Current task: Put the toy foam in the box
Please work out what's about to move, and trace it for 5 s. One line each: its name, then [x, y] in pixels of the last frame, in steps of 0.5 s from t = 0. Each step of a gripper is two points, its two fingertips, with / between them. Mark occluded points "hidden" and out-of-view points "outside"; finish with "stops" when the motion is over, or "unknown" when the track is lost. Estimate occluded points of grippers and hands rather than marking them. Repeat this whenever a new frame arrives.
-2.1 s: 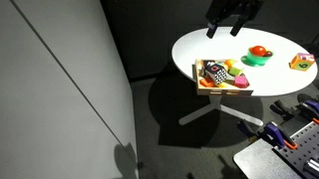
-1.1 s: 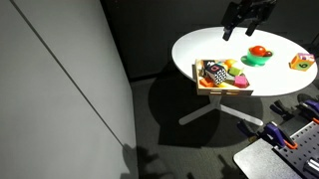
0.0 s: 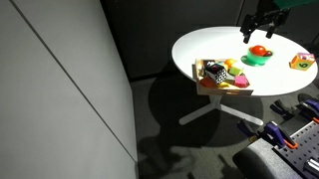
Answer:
gripper: [268, 38]/[246, 43] [266, 41]/[246, 44] [272, 44]/[252, 45] [290, 46]/[269, 49] [304, 47]/[281, 50] [304, 47]/[281, 50] [305, 48]/[281, 51] [311, 50]/[287, 53] [314, 54]/[290, 55] [314, 54]/[292, 54] [317, 53]/[296, 52]

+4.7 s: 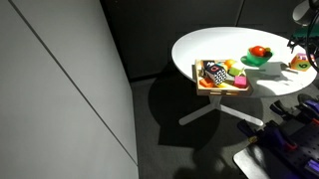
orange foam number cube: [302, 62] [302, 62] [302, 62] [302, 62] [302, 62] [303, 62] [304, 62] [306, 61] [307, 54] [304, 47] [299, 42]
gripper: [315, 53]/[293, 53] [317, 53]/[297, 52] [317, 55]/[297, 53] [316, 55]/[296, 52] [315, 58]/[295, 55] [315, 60]/[295, 57] [313, 61]/[299, 59] [312, 60]/[302, 59] [315, 52]/[306, 52] [311, 43]/[301, 43] [305, 37]/[296, 38]

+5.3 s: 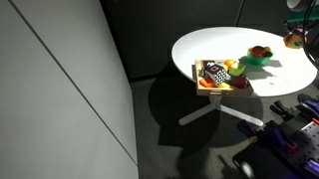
orange foam number cube: [296, 39] [286, 40] [280, 40] [279, 41] [276, 41] [272, 40] [268, 39] [254, 39] [241, 39] [229, 45] [218, 50]
gripper: [303, 36]/[293, 37] [294, 37]/[285, 37] [288, 38]/[279, 37] [286, 38]/[278, 38] [287, 39]/[279, 38] [287, 39]/[278, 38] [276, 37]/[268, 36] [260, 35]/[252, 34] [248, 35]/[240, 35] [232, 41]/[225, 41] [223, 47]/[217, 47]

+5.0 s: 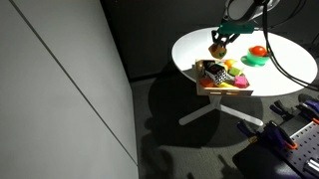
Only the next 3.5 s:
orange foam number cube: [218, 50] [219, 54] [221, 57] [227, 60] stops
gripper: [223, 47]/[217, 47] [225, 51]/[218, 50] [229, 52]/[217, 51] [232, 43]/[215, 41] [244, 32]/[225, 30] [259, 29]/[238, 29] [273, 17]/[251, 18] [276, 12]/[254, 13]

